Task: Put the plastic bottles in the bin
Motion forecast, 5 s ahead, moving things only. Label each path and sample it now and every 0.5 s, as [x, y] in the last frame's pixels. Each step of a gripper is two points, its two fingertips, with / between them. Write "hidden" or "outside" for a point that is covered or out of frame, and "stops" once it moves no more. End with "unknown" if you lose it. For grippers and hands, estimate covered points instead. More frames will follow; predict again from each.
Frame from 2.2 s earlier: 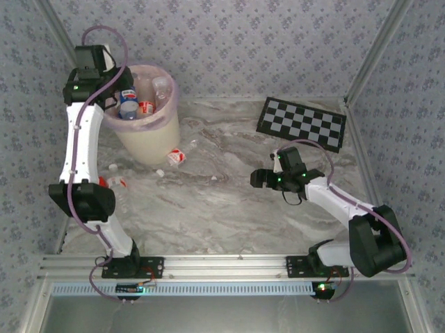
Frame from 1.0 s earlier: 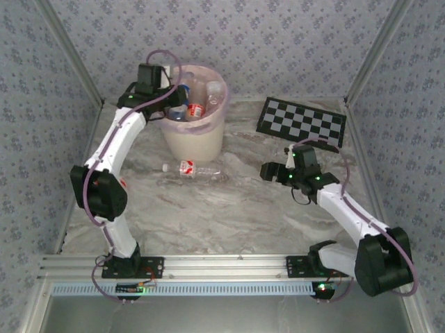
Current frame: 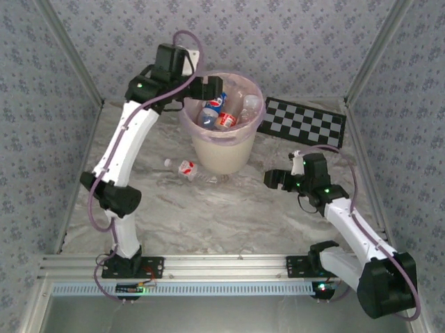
clear bottle with red-white label: [195, 172] [195, 172] [195, 172] [194, 172] [191, 172] [187, 172] [173, 154] [167, 108] [191, 79] [207, 86] [219, 100]
robot's left gripper: [192, 84]/[218, 86] [161, 172]/[181, 161] [180, 183]/[191, 166] [186, 180]/[192, 169] [175, 176]/[179, 169] [181, 185]/[194, 166] [182, 180]/[189, 169] [156, 102]/[168, 98] [189, 86]/[200, 89] [198, 91]/[210, 95] [199, 87]/[223, 98]
robot's right gripper: [266, 176]/[284, 177] [275, 172]/[294, 176] [278, 174]/[297, 180] [279, 175]/[297, 181] [276, 171]/[295, 178] [274, 172]/[293, 178] [275, 173]/[294, 179] [275, 166]/[294, 172] stops

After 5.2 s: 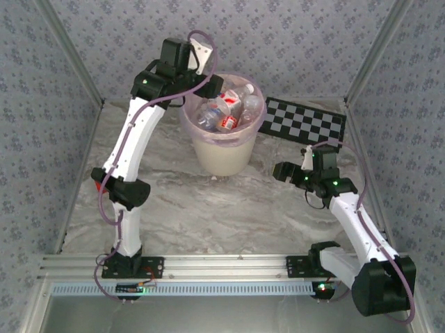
cream bin with pink liner: [222, 123] [224, 123] [227, 123] [227, 123] [227, 123] [227, 123] [228, 123] [230, 123] [233, 123] stops
clear bottle with red-white label: [224, 106] [229, 108] [237, 109] [237, 108] [237, 108] [237, 108] [238, 108] [240, 108] [242, 107] stops
clear bottle with red-white label: hidden hidden hidden hidden hidden [122, 194] [140, 183] [170, 165] [181, 152] [176, 150] [184, 149]
robot's left gripper: [197, 73]/[218, 82] [218, 99]/[229, 103] [215, 94]/[233, 101] [155, 94]/[184, 99] [99, 169]/[124, 157] [107, 198]/[129, 183] [118, 197]/[131, 189] [160, 162]/[169, 158] [179, 161]/[189, 163] [170, 158]/[180, 162] [177, 159]/[187, 163]
robot's right gripper: [276, 171]/[295, 177] [276, 171]/[295, 178] [276, 171]/[295, 178] [274, 168]/[293, 175] [272, 166]/[290, 171] [271, 166]/[289, 173] [272, 160]/[290, 166] [276, 130]/[294, 132] [219, 138]/[237, 133] [192, 134]/[210, 128] [183, 128]/[196, 124]

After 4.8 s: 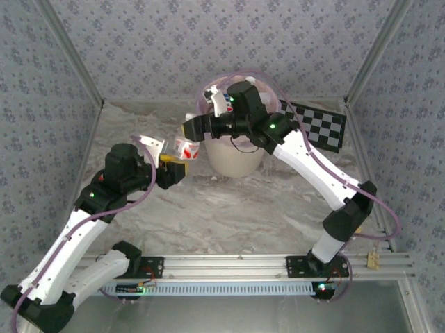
cream bin with pink liner: [236, 123] [236, 123] [236, 123] [236, 123] [236, 123] [233, 123] [231, 125] [231, 126] [231, 126] [229, 126] [227, 126]
clear bottle with red-white label: [245, 107] hidden hidden [246, 109] [245, 109] [240, 110] [237, 112] [238, 111] [238, 111] [234, 110] [233, 110]
clear bottle with red-white label: [184, 152] [186, 144] [205, 120] [224, 96] [227, 91] [219, 99] [217, 104] [219, 104] [219, 104] [215, 102] [208, 103]
robot's left gripper: [177, 160]/[186, 164] [176, 149]/[190, 155] [164, 125]/[187, 135] [174, 112]/[194, 110] [178, 106]/[190, 101] [188, 108]/[197, 104] [189, 105]/[197, 101] [188, 96]/[197, 92] [199, 80]/[220, 83] [198, 92]/[219, 98] [181, 96]/[200, 98]
robot's right gripper: [183, 129]/[201, 124] [187, 117]/[195, 115] [229, 69]/[236, 68] [252, 48]/[258, 49] [232, 66]/[238, 67] [225, 73]/[231, 74] [215, 79]/[225, 80] [216, 84]/[237, 84] [249, 82]/[274, 83] [259, 100]/[281, 104] [258, 101]/[278, 106]

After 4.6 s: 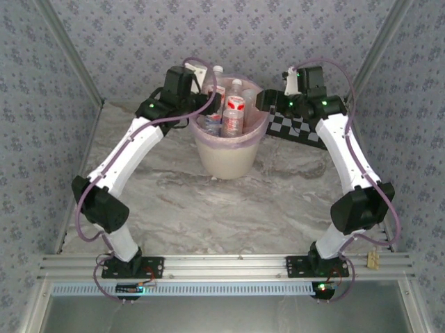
clear bottle with red-white label: [214, 102] [207, 103] stops
robot's left gripper: [195, 93]/[215, 98] [181, 97]/[200, 99] [184, 100]/[201, 100] [181, 92]/[206, 96] [127, 106]/[158, 108] [110, 180]/[136, 173] [121, 172]/[146, 168] [123, 159]/[147, 156] [127, 160]/[150, 158] stops
robot's right gripper: [259, 101]/[281, 105] [258, 101]/[277, 106] [257, 101]/[276, 106] [263, 90]/[283, 96] [295, 120]/[320, 124] [304, 163]/[329, 167] [303, 162]/[327, 167] [300, 161]/[324, 164] stops

